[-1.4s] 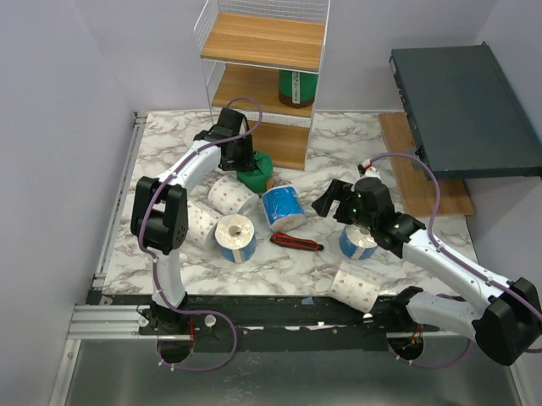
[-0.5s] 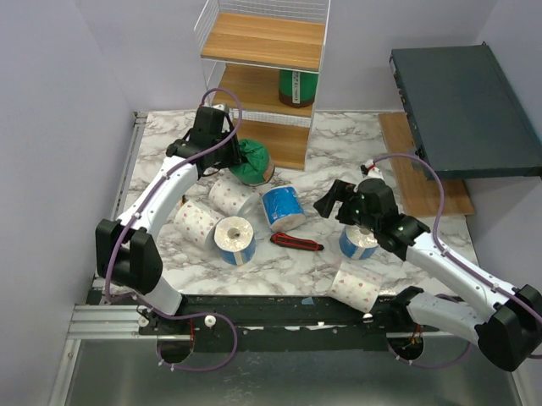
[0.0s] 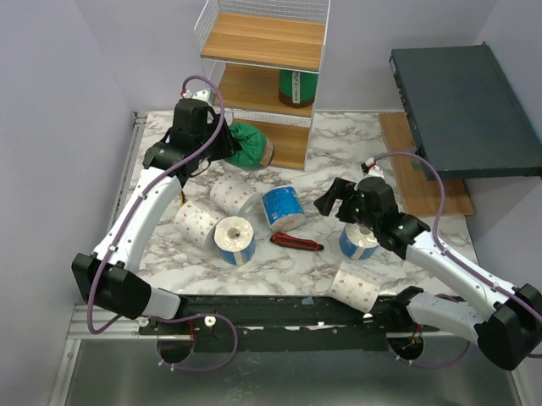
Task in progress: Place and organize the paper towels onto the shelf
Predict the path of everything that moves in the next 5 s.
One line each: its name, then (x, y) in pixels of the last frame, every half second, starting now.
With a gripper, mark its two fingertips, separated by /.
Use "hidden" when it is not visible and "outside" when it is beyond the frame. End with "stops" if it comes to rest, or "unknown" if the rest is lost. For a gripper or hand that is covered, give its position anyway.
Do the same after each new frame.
green wrapped paper roll: (249, 146) (250, 128) (250, 111) (251, 99) (250, 99) (251, 99) (252, 94) (255, 92) (258, 90) stops
robot's left gripper: (229, 147)/(237, 145) (228, 105)/(236, 102) (231, 106)/(239, 103) (230, 100)/(238, 96) (229, 96)/(240, 92) (232, 93)/(240, 90) (232, 86)/(239, 83) (233, 84)/(241, 80) (238, 83)/(246, 79) (236, 80)/(244, 75) (237, 76)/(244, 71)
robot's right gripper: (317, 202)/(339, 207) (314, 198)/(337, 204) (314, 194)/(336, 200) (312, 194)/(335, 200) (308, 179)/(328, 186) (303, 173)/(322, 180) (306, 170)/(325, 177) (310, 171)/(329, 178) (313, 174)/(333, 181) (315, 174)/(335, 181) (317, 175)/(337, 183)

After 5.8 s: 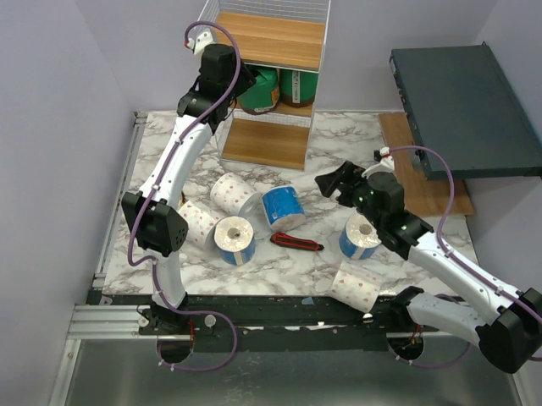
robot's left gripper: (236, 81)/(250, 72) (232, 84)/(251, 71) (224, 94)/(247, 80) (226, 117)/(252, 113) (234, 111)/(259, 111) (233, 93)/(259, 93) (241, 96)/(265, 94) (251, 99)/(275, 97) (267, 105)/(291, 104) (254, 112)/(280, 112) (232, 100)/(261, 104)
robot's right gripper: (318, 177)/(338, 184) (318, 177)/(338, 184) (319, 177)/(340, 184) (324, 182)/(344, 188) (329, 187)/(350, 192) (331, 188)/(353, 193) (333, 189)/(355, 194) stops

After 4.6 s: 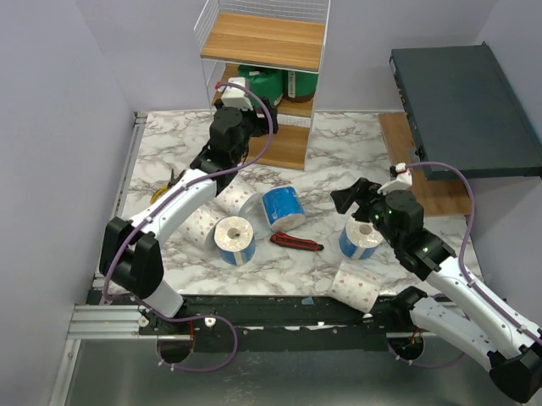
robot's left gripper: (247, 108)/(274, 107) (236, 100)/(264, 107) (242, 101)/(268, 109) (241, 90)/(268, 96) (240, 90)/(268, 93) (232, 89)/(261, 90) (244, 86)/(273, 88) (234, 94)/(264, 97) (225, 100)/(229, 99) (238, 98)/(241, 97) (249, 90)/(252, 89)

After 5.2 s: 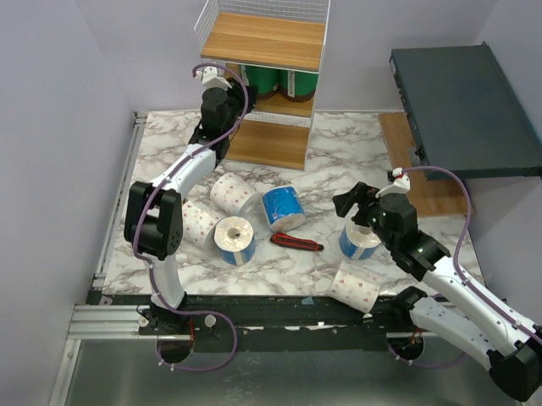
robot's left gripper: (252, 89)/(255, 87) (253, 88)/(256, 87) (229, 113)/(238, 109) (184, 189)/(209, 174) (190, 221)/(214, 208) (194, 224)/(217, 210) (205, 223)/(226, 211) (210, 223)/(230, 212) (211, 226)/(231, 215) stops
robot's right gripper: (336, 197)/(359, 203) (336, 197)/(359, 203) (337, 195)/(360, 202) (333, 196)/(356, 205) (310, 205)/(331, 208) (295, 207)/(314, 209) (287, 211)/(306, 214) (278, 212)/(295, 219) (278, 211)/(294, 221) (290, 195)/(307, 207) (294, 192)/(311, 203)

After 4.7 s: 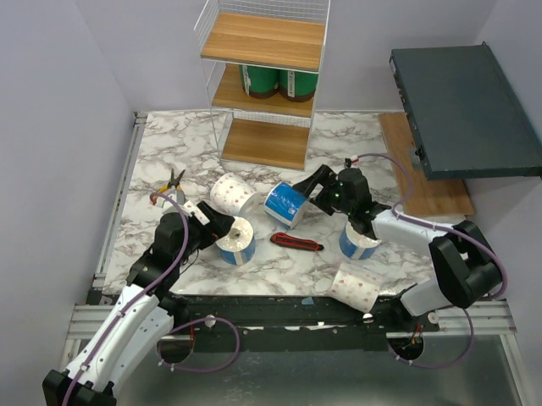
blue wrapped paper roll: (286, 205) (286, 205) (285, 206) (284, 206) (283, 205) (284, 205) (290, 204) (302, 194) (297, 193) (290, 204) (293, 208)
robot's right gripper: (294, 187)/(310, 199) (297, 203)/(312, 213) (291, 208)/(305, 219) (289, 204)/(301, 214) (287, 206)/(297, 215) (288, 205)/(294, 211) (294, 206)/(301, 210) (310, 187)/(321, 188) (298, 203)/(310, 199) (284, 209)/(294, 203) (277, 205)/(300, 194)

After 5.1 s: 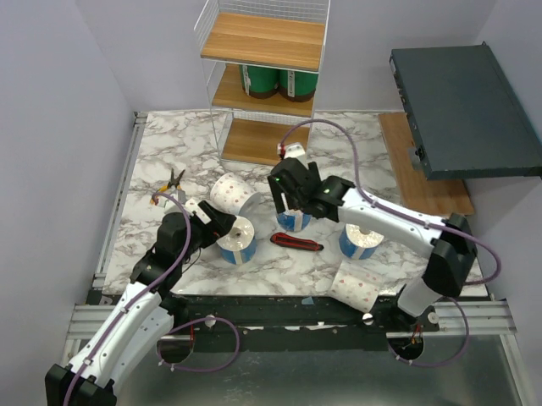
blue wrapped paper roll: (293, 208) (293, 208) (293, 208) (293, 208) (294, 208) (287, 186) (283, 164) (283, 153) stops
robot's left gripper: (215, 227)/(234, 216) (208, 218)/(229, 208) (209, 221)/(229, 210) (211, 226)/(231, 215) (212, 226)/(232, 216) (213, 226)/(233, 216) stops
robot's right gripper: (283, 198)/(309, 190) (304, 187)/(327, 190) (299, 195)/(317, 197) (298, 202)/(312, 203) (300, 201)/(310, 202) (297, 178)/(306, 183) (295, 162)/(302, 169) (293, 153)/(299, 161) (294, 152)/(299, 160) (291, 147)/(298, 158) (285, 141)/(295, 157)

